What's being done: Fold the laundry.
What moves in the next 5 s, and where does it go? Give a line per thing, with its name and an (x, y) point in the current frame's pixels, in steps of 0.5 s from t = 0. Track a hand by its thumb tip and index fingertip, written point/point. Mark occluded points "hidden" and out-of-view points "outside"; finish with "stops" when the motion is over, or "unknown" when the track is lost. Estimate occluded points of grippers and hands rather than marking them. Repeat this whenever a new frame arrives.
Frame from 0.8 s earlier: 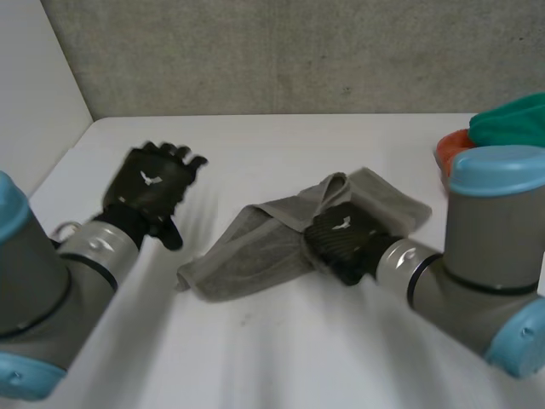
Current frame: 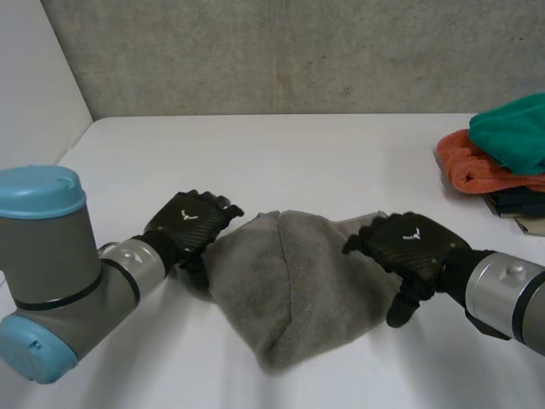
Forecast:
gray towel: (291, 279) (293, 277) (202, 168) (201, 201) (242, 234) (285, 256) (284, 264) (273, 269) (269, 272) (270, 243) (264, 134)
left robot hand: (203, 285)/(240, 212) (208, 266)/(231, 231) (130, 74)/(132, 55) (135, 140)/(142, 119) (139, 196)/(146, 176) (137, 230)/(142, 213) (142, 234)/(147, 218) (149, 230)/(154, 215) (155, 232)/(159, 216) (148, 190)/(151, 175) (110, 106)/(108, 88)
right robot hand: (394, 320)/(346, 250) (399, 292)/(376, 264) (432, 105)/(418, 70) (368, 221)/(346, 162) (368, 233)/(345, 188) (390, 198)/(371, 176) (398, 219)/(379, 195) (403, 253)/(383, 220) (399, 318)/(369, 266) (396, 206)/(382, 178) (413, 86)/(405, 65)

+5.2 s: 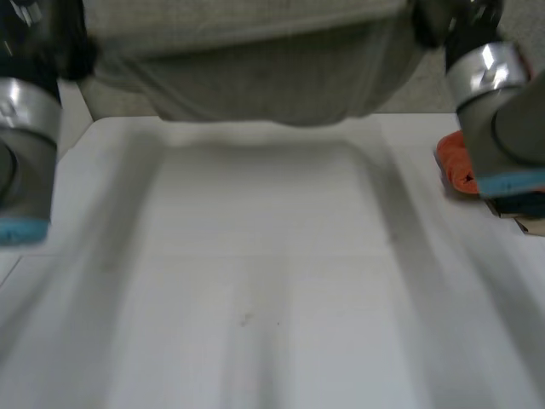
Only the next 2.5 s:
gray towel: (260, 68) (262, 206) (262, 208) (264, 205) (268, 224) (271, 239)
left robot hand: (87, 61)/(82, 41) (135, 257)/(150, 197) (131, 265)/(148, 215) (141, 256)/(142, 226) (113, 269)/(121, 248) (90, 281)/(106, 262)
right robot hand: (425, 36)/(417, 13) (412, 232)/(401, 215) (410, 237)/(398, 219) (413, 237)/(401, 220) (451, 266)/(432, 249) (479, 287)/(454, 271)

